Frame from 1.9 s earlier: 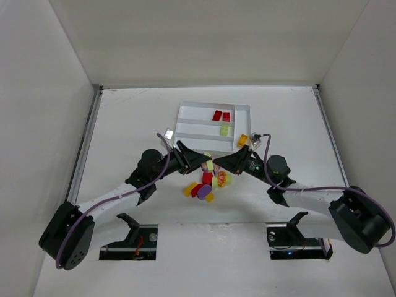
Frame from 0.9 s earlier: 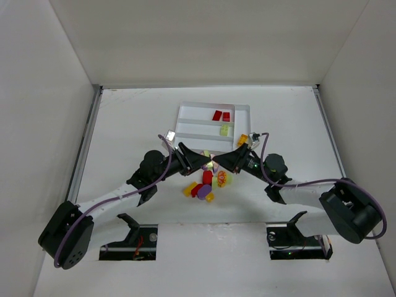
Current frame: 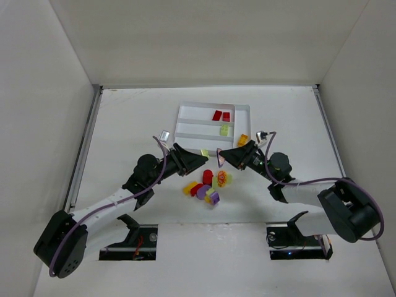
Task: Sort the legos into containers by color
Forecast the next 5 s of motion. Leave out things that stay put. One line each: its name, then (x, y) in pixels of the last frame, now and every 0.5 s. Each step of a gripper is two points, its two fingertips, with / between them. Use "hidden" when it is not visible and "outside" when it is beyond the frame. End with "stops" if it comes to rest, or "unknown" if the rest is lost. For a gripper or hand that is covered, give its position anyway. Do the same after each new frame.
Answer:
lime sloped brick: (204, 153) (200, 153) (196, 152) (192, 152) hidden hidden hidden (211, 132) stops
purple patterned brick: (220, 158) (216, 153) (212, 149) (209, 145) stops
lime square brick: (210, 194) (220, 206) (225, 210) (231, 215) (231, 215) (231, 215) (231, 215) (231, 215) hidden hidden hidden
small purple brick: (215, 198) (221, 206) (222, 208) (224, 210) (224, 210) (224, 210) (224, 210) hidden hidden hidden hidden
robot's left gripper: (204, 160)/(207, 157) (196, 157)/(199, 154) (192, 157)/(196, 154) (191, 160)/(195, 157) (189, 157)/(193, 153) (201, 131)/(207, 127) (201, 127)/(210, 123) (197, 135)/(208, 130) (184, 148)/(195, 143) (183, 156)/(193, 152) (192, 171)/(204, 170)
robot's right gripper: (220, 152)/(220, 154) (215, 137)/(218, 140) (211, 138)/(217, 139) (205, 136)/(214, 135) (208, 139)/(219, 136) (225, 161)/(237, 160) (218, 192)/(237, 184) (220, 215)/(235, 203) (224, 218)/(232, 212) (213, 191)/(219, 188) (201, 179)/(207, 177)

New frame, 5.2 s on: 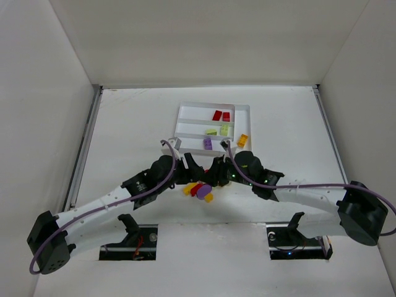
lime square brick: hidden hidden hidden (202, 183) (203, 181) (208, 174) (215, 163) hidden (199, 129) stops
small purple brick: hidden hidden hidden hidden hidden (196, 180) (191, 175) (190, 163) (189, 156) (194, 148) (197, 142)
robot's left gripper: (190, 171)/(203, 170) (198, 170)/(203, 170) (201, 169)/(205, 169) (195, 173)/(200, 173) (195, 173)/(200, 173) (194, 169)/(198, 169) (188, 167)/(193, 167) (183, 153)/(188, 152) (182, 150)/(187, 149) (190, 135)/(194, 134) (190, 136)/(194, 134)
robot's right gripper: (200, 178)/(204, 176) (200, 179)/(204, 177) (202, 178)/(207, 176) (200, 180)/(209, 175) (198, 187)/(203, 184) (207, 178)/(211, 176) (211, 151)/(217, 151) (206, 131)/(213, 131) (197, 127)/(209, 126) (220, 140)/(226, 140) (226, 148)/(234, 148)

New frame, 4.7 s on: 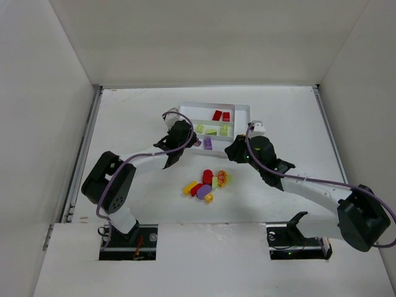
small yellow brick: (209, 198) (209, 198) (209, 198) (209, 198) hidden hidden (206, 187) (204, 189) (202, 188) (205, 179) (226, 149)
purple oval brick: (204, 192) (204, 192) (204, 192) (204, 192) (204, 192) (203, 188) (201, 182) (199, 183) (198, 179) (197, 174) (193, 170)
red curved brick: (196, 189) (196, 189) (196, 189) (196, 189) (196, 189) (195, 185) (194, 180) (193, 179) (192, 175) (190, 171) (186, 167)
long yellow brick: (190, 187) (190, 187) (190, 187) (190, 187) (190, 187) (189, 184) (188, 178) hidden hidden (185, 169) (180, 165)
robot's left gripper: (190, 136)/(194, 134) (189, 135)/(197, 131) (182, 141)/(190, 136) (175, 162)/(184, 160) (173, 168)/(183, 165) (171, 178)/(184, 173) (179, 178)/(192, 173) (189, 186)/(200, 181) (194, 182)/(199, 179) (194, 177)/(198, 174) (188, 173)/(192, 170)
robot's right gripper: (225, 149)/(232, 149) (225, 147)/(235, 148) (224, 151)/(228, 151) (204, 200)/(216, 191) (206, 206)/(218, 198) (204, 198)/(210, 194) (203, 190)/(209, 186) (201, 190)/(206, 186) (200, 190)/(205, 186) (196, 188)/(202, 184) (228, 143)/(235, 143)

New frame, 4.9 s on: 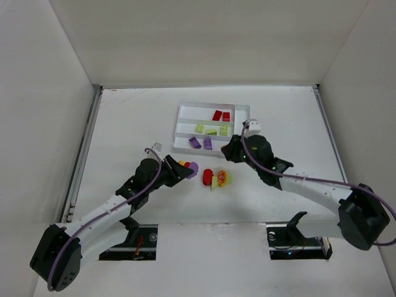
small yellow brick: (225, 149) (236, 147) hidden hidden hidden hidden hidden hidden hidden hidden hidden
purple oval brick: (192, 170) (193, 170) (198, 165) (202, 159) (206, 162) (206, 161) (210, 160) (211, 159) (218, 155) (221, 148) (221, 144)
red curved brick: (186, 167) (186, 167) (190, 162) (194, 156) (198, 158) (198, 157) (202, 158) (201, 157) (193, 152) (193, 153) (194, 155)
long yellow brick: (180, 165) (181, 165) (184, 160) (188, 155) (191, 157) (190, 156) (196, 157) (194, 155) (186, 150) (186, 152) (187, 154)
robot's left gripper: (188, 173)/(192, 170) (188, 173)/(192, 171) (193, 169)/(197, 166) (200, 162)/(202, 160) (203, 164)/(205, 162) (203, 163)/(205, 161) (200, 164)/(203, 161) (199, 163)/(201, 161) (188, 155)/(190, 153) (189, 159)/(192, 157) (190, 160)/(193, 158)
robot's right gripper: (222, 149)/(229, 148) (234, 137)/(247, 139) (216, 153)/(230, 152) (205, 154)/(213, 157) (205, 155)/(207, 156) (205, 154)/(206, 155) (212, 154)/(213, 156) (211, 154)/(212, 156) (220, 152)/(221, 155) (220, 134)/(226, 136) (221, 138)/(228, 139)

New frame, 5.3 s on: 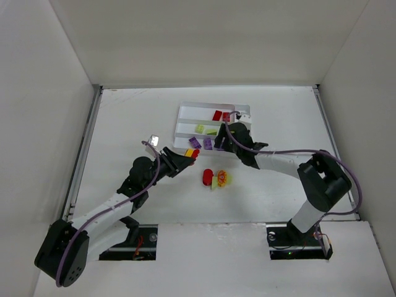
red curved brick: (195, 155) (198, 154) (200, 152) (202, 150) (202, 150) (202, 151) (202, 151) (203, 151) (205, 152) (204, 154) (207, 155)
long yellow brick: (188, 154) (191, 153) (193, 151) (195, 149) (194, 149) (195, 149) (196, 150) (197, 149) (199, 150) (198, 151) (189, 142)
robot's left gripper: (190, 161)/(193, 159) (195, 159)/(197, 157) (200, 156)/(201, 154) (200, 156)/(201, 154) (199, 155)/(201, 153) (200, 156)/(201, 153) (200, 156)/(201, 154) (196, 155)/(198, 151) (195, 156)/(197, 153) (193, 156)/(195, 154) (181, 146)/(183, 143)
robot's right gripper: (217, 140)/(231, 143) (211, 140)/(221, 143) (199, 149)/(202, 150) (202, 151)/(203, 151) (201, 149)/(202, 150) (204, 146)/(205, 147) (204, 146)/(205, 147) (206, 145)/(207, 147) (209, 146)/(209, 148) (209, 148)/(210, 150) (212, 151)/(213, 153)

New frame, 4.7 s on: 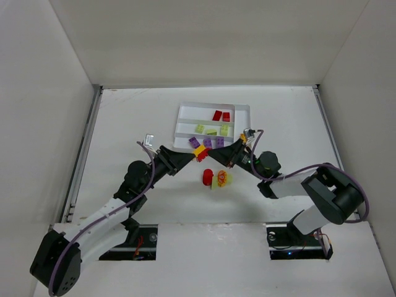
red curved brick: (204, 155) (208, 155) (207, 124) (206, 108) stops
long yellow brick: (198, 151) (184, 138) (188, 148) (194, 153) (202, 152) (215, 148) (237, 133) hidden (241, 127) stops
robot's left gripper: (190, 155)/(193, 153) (178, 144)/(181, 141) (184, 153)/(187, 150) (183, 162)/(186, 159) (185, 163)/(188, 161) (210, 151)/(215, 150) (236, 134)/(243, 133) (239, 125)/(247, 124) (228, 128)/(240, 127) (188, 159)/(200, 157) (179, 171)/(189, 168)
robot's right gripper: (209, 150)/(209, 152) (212, 151)/(213, 153) (214, 109)/(217, 111) (209, 108)/(214, 110) (207, 106)/(214, 111) (240, 123)/(241, 124) (276, 134)/(284, 140) (275, 133)/(282, 140) (271, 137)/(274, 140) (240, 148)/(248, 150) (228, 177)/(244, 174)

